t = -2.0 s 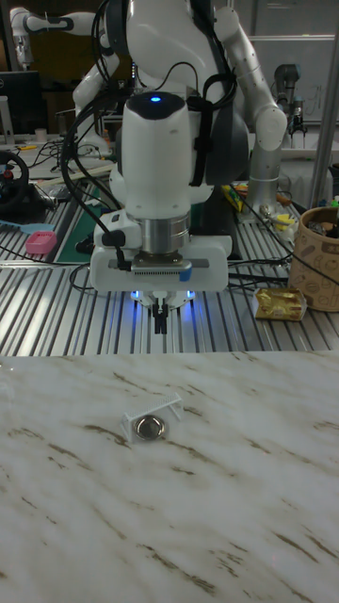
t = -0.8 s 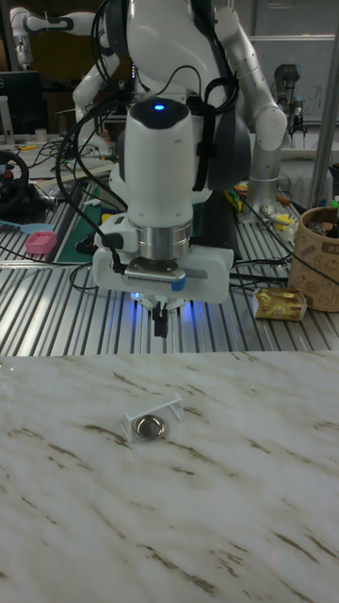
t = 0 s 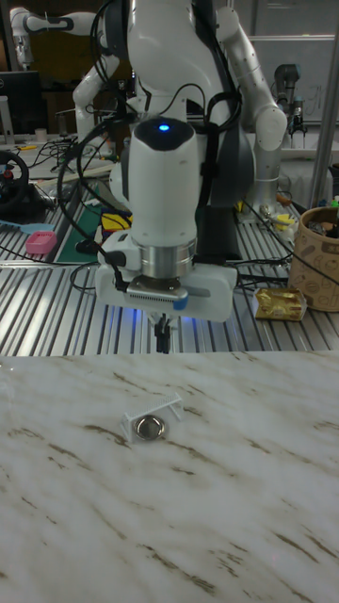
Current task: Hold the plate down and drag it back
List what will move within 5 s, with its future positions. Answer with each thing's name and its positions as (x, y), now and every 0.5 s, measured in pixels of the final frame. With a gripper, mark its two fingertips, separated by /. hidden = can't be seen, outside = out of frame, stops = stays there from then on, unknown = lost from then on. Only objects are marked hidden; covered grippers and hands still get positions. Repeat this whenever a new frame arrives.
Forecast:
robot gripper: (160, 352)/(166, 353) (160, 361)/(166, 362) (160, 362)/(166, 363) (159, 362)/(165, 363) (158, 363)/(164, 365) (159, 367)/(165, 369) (162, 380)/(168, 382) (168, 398)/(173, 401) (170, 412)/(175, 415) (168, 418)/(174, 422) (166, 424)/(171, 428)

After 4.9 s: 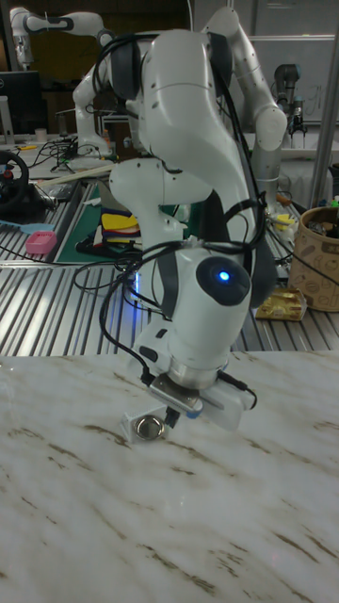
robot gripper: (167, 423)/(172, 427) (161, 427)/(166, 431) (154, 431)/(159, 435) (152, 432)/(156, 435) (151, 430)/(156, 434) (150, 430)/(155, 434) (150, 431)/(154, 435) (149, 430)/(153, 435) stops

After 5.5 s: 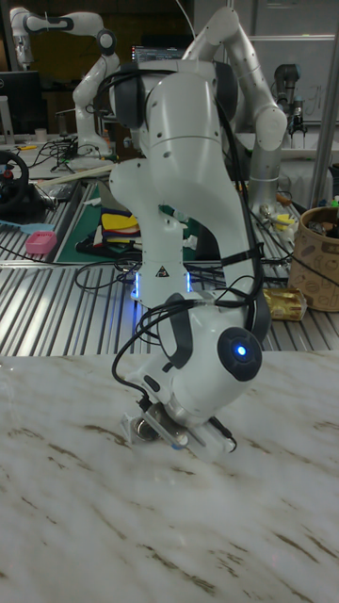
small round metal plate: (148, 429) (149, 430) (150, 431) (151, 431) (151, 432) (151, 432) (153, 433) (154, 434) (156, 436) stops
robot gripper: (146, 431)/(151, 435) (151, 433)/(156, 438) (155, 433)/(159, 437) (155, 433)/(160, 438) (154, 434)/(159, 439) (154, 435)/(159, 439) (158, 435)/(163, 439) (162, 435)/(166, 439) stops

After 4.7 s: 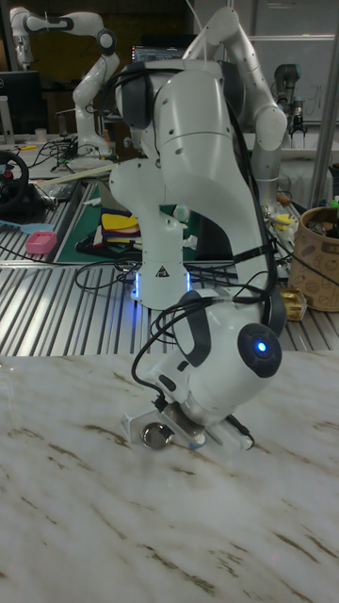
small round metal plate: (157, 436) (159, 436) (161, 436) (163, 440) (166, 442) (170, 443) (171, 444) (171, 444) (172, 444) (172, 444) (176, 447)
robot gripper: (165, 431)/(169, 436) (163, 435)/(167, 439) (160, 439)/(165, 443) (165, 444)/(170, 448) (171, 445)/(176, 449) (177, 446)/(182, 450) (176, 441)/(181, 445) (174, 440)/(180, 444) (174, 444)/(180, 448) (174, 448)/(180, 452) (178, 452)/(184, 456)

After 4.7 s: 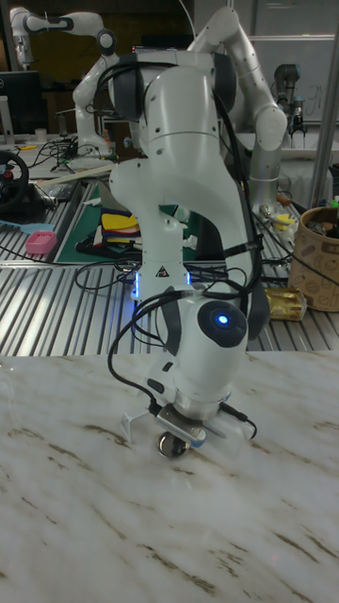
small round metal plate: (173, 445) (179, 449) (185, 454) (188, 456) (189, 456) (189, 456) (189, 456) (189, 456) (189, 456) stops
robot gripper: (174, 449)/(180, 453) (181, 454)/(186, 458) (188, 459)/(193, 462) (197, 462)/(203, 465) (204, 460)/(209, 463) (189, 451)/(194, 454) (174, 442)/(180, 445) (165, 437)/(171, 441) (166, 441)/(172, 444) (169, 446)/(175, 449) (173, 451)/(179, 454)

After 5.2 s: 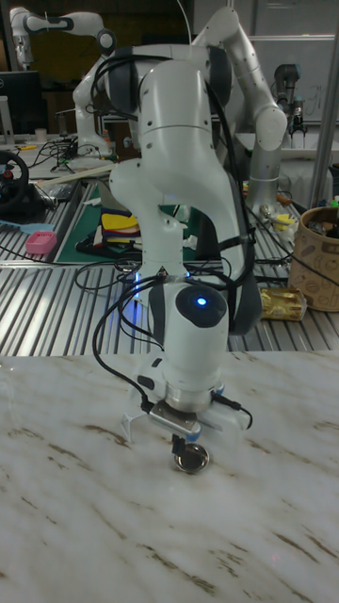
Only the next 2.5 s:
small round metal plate: (192, 458) (192, 458) (193, 458) (195, 459) (197, 460) (200, 462)
robot gripper: (174, 453)/(180, 456) (175, 447)/(181, 450) (174, 447)/(180, 449) (173, 449)/(179, 451) (178, 451)/(184, 453) (187, 453)/(193, 455)

